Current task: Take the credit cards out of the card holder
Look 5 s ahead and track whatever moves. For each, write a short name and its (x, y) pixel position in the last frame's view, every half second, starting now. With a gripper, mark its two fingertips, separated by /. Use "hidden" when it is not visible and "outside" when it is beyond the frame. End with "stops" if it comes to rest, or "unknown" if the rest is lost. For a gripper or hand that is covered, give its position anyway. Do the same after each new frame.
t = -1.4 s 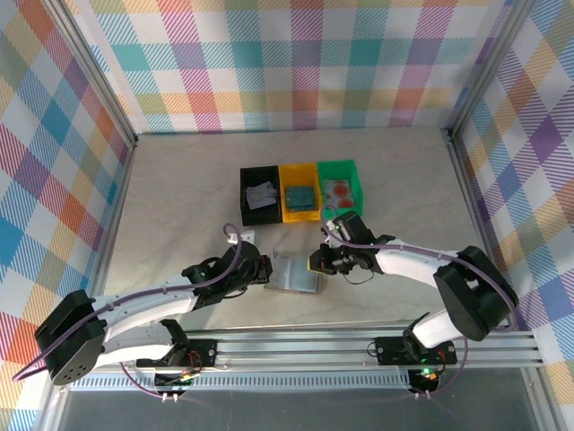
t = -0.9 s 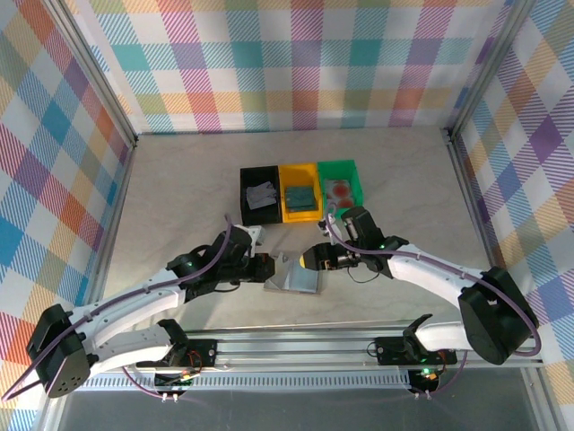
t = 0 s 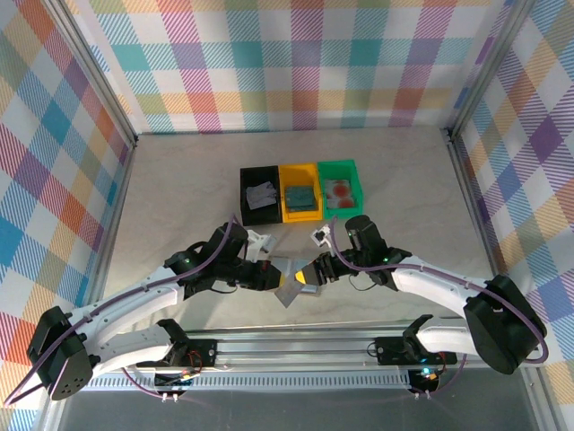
white credit card: (290, 284) (295, 276) (301, 268) (306, 261) (306, 254) (303, 250) (299, 250) (297, 248) (290, 246) (269, 222) (264, 200)
robot's left gripper: (283, 280)/(283, 280) (287, 278)/(287, 278) (280, 276)/(288, 277) (264, 269)/(277, 275) (274, 261)/(284, 263) (280, 255)/(289, 255) (287, 253)/(292, 252) (290, 251)/(290, 251) (286, 250)/(286, 250) (262, 225)/(262, 225) (263, 202)/(263, 202)
robot's right gripper: (297, 276)/(302, 271) (296, 281)/(298, 277) (297, 280)/(297, 280) (315, 258)/(315, 258) (313, 252)/(313, 252) (311, 247)/(311, 247) (305, 247)/(305, 247) (303, 245)/(303, 245) (306, 245)/(309, 245) (328, 239)/(344, 240) (335, 241)/(354, 242)

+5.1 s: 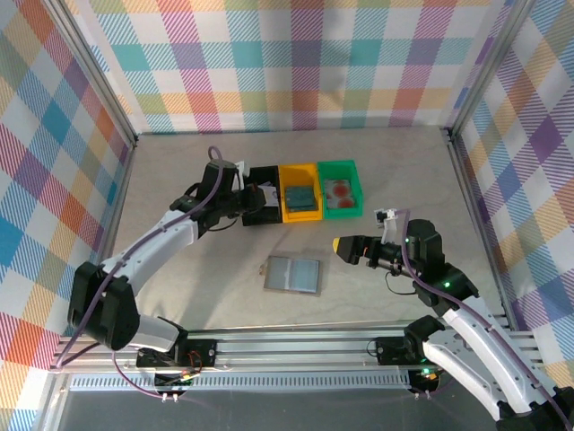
robot's left gripper: (263, 197)/(263, 197) (254, 194)/(254, 194) (262, 188)/(263, 188) (264, 186)/(264, 186) (261, 187)/(265, 184) (254, 185)/(264, 178) (245, 174)/(258, 165) (249, 232)/(266, 227) (250, 274)/(267, 270) (253, 282)/(269, 278) (255, 289)/(272, 285)
robot's right gripper: (335, 242)/(354, 242) (334, 242)/(354, 242) (332, 244)/(351, 243) (331, 245)/(350, 244) (331, 247)/(349, 246) (331, 246)/(349, 246) (330, 249)/(350, 250) (328, 259)/(335, 263) (318, 277)/(325, 280) (313, 272)/(317, 274) (312, 272)/(316, 273)

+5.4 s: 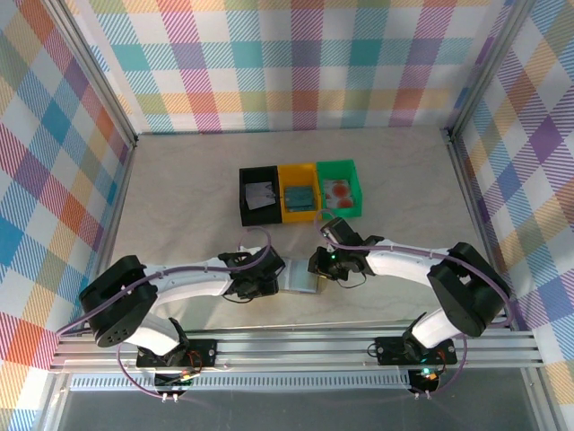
robot's left gripper: (254, 289)/(271, 287) (254, 290)/(271, 288) (254, 291)/(271, 288) (242, 290)/(259, 286) (248, 286)/(266, 283) (255, 284)/(272, 282) stops
robot's right gripper: (310, 270)/(316, 272) (304, 269)/(310, 271) (289, 264)/(294, 266) (278, 261)/(287, 265) (296, 267)/(306, 270) (304, 269)/(315, 273) (306, 274)/(317, 277) (306, 275)/(314, 278) (303, 272)/(310, 274) (309, 274)/(317, 276) (308, 273)/(317, 276)

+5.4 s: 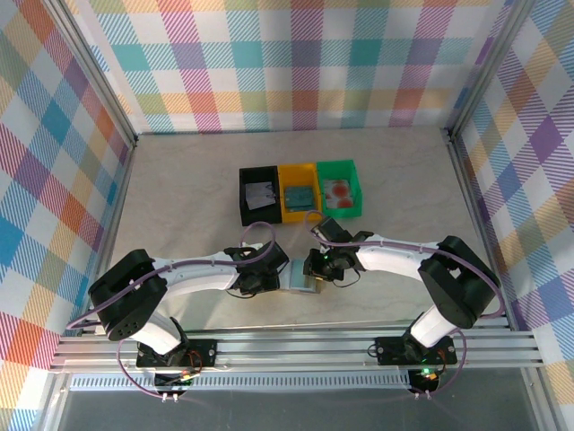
robot's right gripper: (306, 273)/(313, 275) (303, 271)/(307, 271) (297, 269)/(300, 270) (293, 269)/(300, 270) (294, 268)/(298, 269) (293, 269)/(296, 270) (291, 268)/(295, 269) (292, 267)/(293, 267) (292, 266)/(292, 266) (301, 271)/(311, 273) (303, 276)/(313, 278)

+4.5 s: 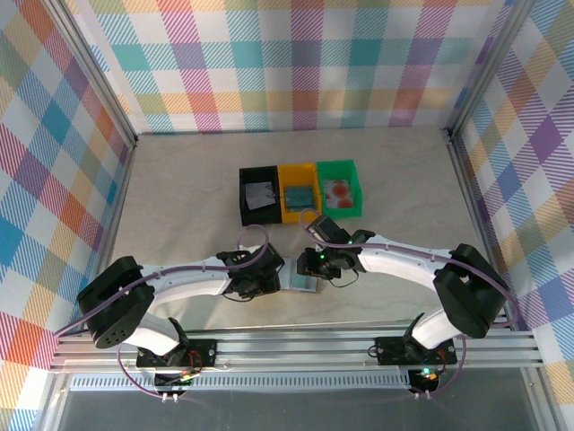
card holder with clear sleeves: (291, 274) (290, 274) (289, 274) (287, 274) (283, 273) (279, 271) (274, 271) stops
robot's left gripper: (256, 288)/(273, 284) (256, 288)/(273, 284) (256, 288)/(273, 285) (256, 288)/(273, 284) (255, 288)/(272, 285) (250, 288)/(267, 283) (242, 287)/(260, 283) (238, 287)/(255, 282) stops
robot's right gripper: (301, 271)/(311, 273) (303, 276)/(313, 278) (306, 276)/(314, 278) (307, 276)/(309, 276) (301, 273)/(301, 273) (289, 269)/(289, 269) (277, 267)/(277, 267) (271, 267)/(271, 267) (265, 266)/(265, 266) (285, 276)/(285, 276) (304, 275)/(304, 275)

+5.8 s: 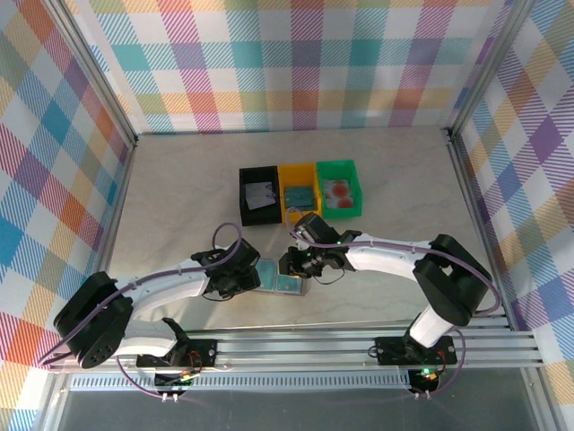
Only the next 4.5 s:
robot's right gripper: (280, 272)/(285, 273) (269, 275)/(273, 276) (271, 276)/(276, 277) (267, 276)/(273, 278) (271, 276)/(276, 277) (271, 274)/(274, 275) (272, 275)/(272, 275) (272, 273)/(272, 273) (267, 274)/(272, 275) (272, 275)/(276, 276)

